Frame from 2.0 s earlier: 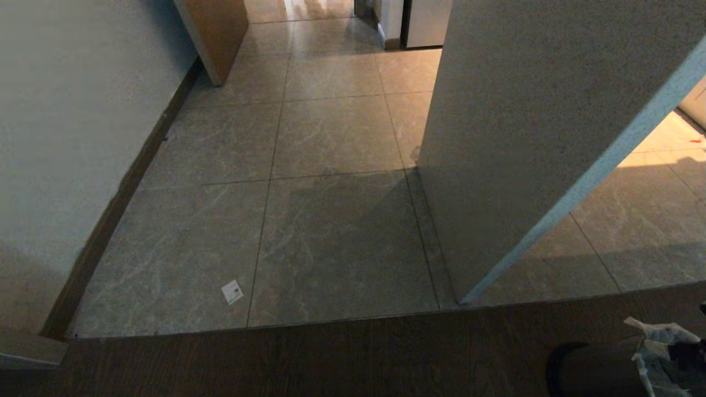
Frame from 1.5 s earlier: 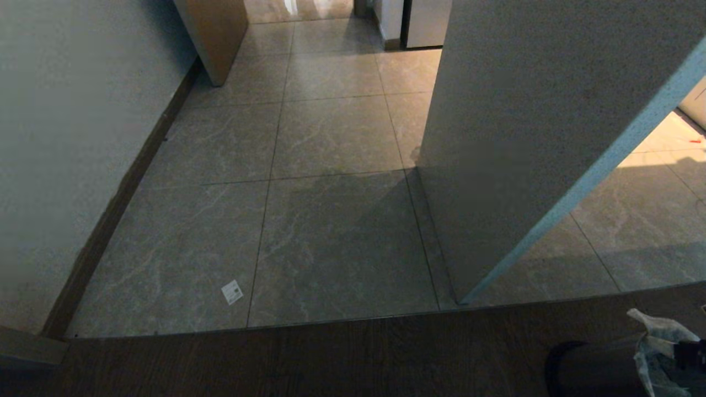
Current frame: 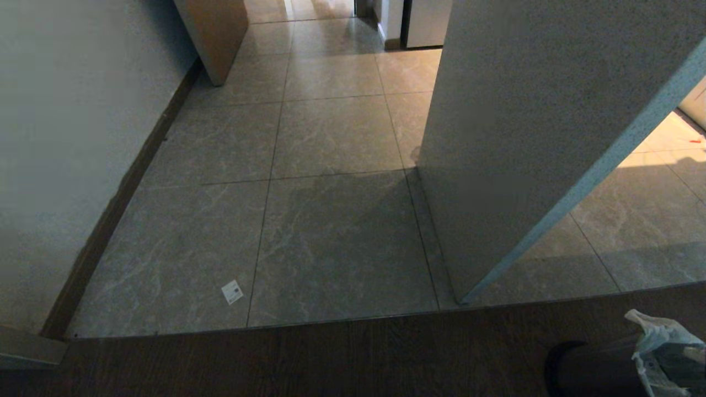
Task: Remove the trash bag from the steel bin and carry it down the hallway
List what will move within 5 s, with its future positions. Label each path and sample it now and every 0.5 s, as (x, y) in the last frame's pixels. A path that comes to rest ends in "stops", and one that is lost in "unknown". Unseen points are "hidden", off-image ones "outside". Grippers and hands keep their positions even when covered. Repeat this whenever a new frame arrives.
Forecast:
robot's right gripper: outside outside outside outside (692, 331) (687, 330) (681, 337) (677, 338) (681, 341) (692, 333) (701, 347)

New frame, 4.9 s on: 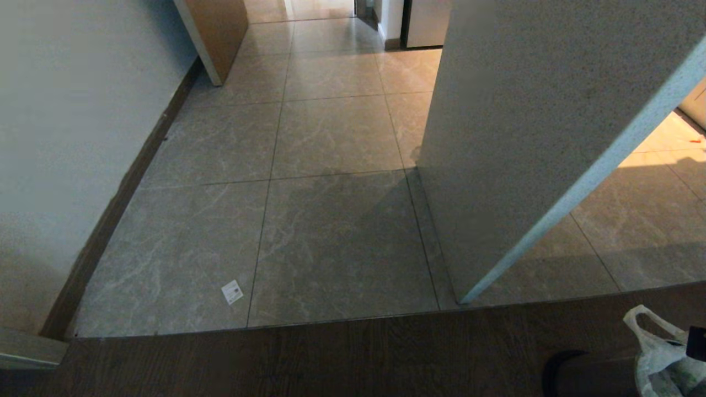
white plastic trash bag: (671, 363) (676, 379) (678, 387) (678, 392) (676, 391) (672, 387) (671, 385) stops
robot's right gripper: (700, 343) outside outside outside outside outside outside outside outside outside outside

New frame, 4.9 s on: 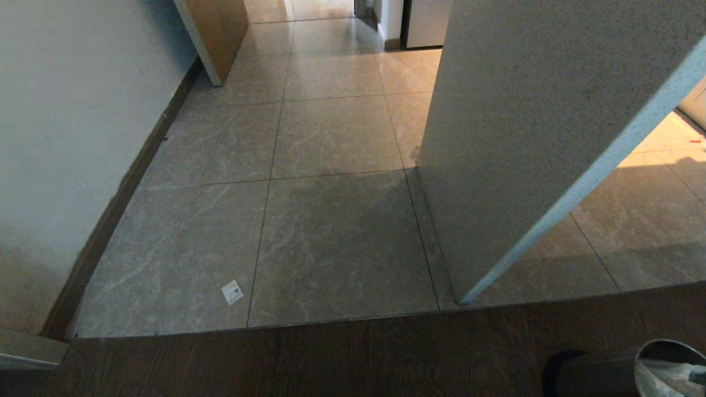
white plastic trash bag: (671, 382) (671, 382) (671, 382) (671, 382) (670, 381) (669, 379) (669, 380) (669, 380) (673, 373) (678, 360) (652, 332)
robot's right gripper: outside outside outside outside outside (693, 381) (683, 382) (682, 381) outside outside outside

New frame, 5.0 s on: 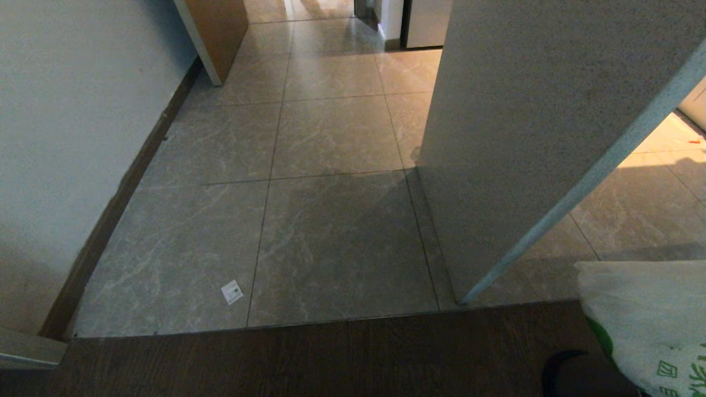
white plastic trash bag: (652, 332) (640, 353) (629, 375) (607, 388) (598, 385) (600, 382) (601, 383) (599, 384) (591, 385) (583, 388) (576, 391)

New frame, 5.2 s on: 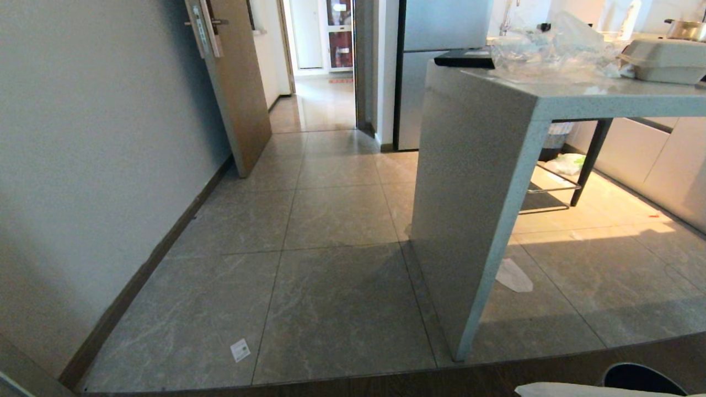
round steel bin: (625, 390) (625, 393) (625, 393) (580, 375) (543, 364) (536, 363) (579, 375) (641, 392) (666, 396) (675, 395) (685, 395)

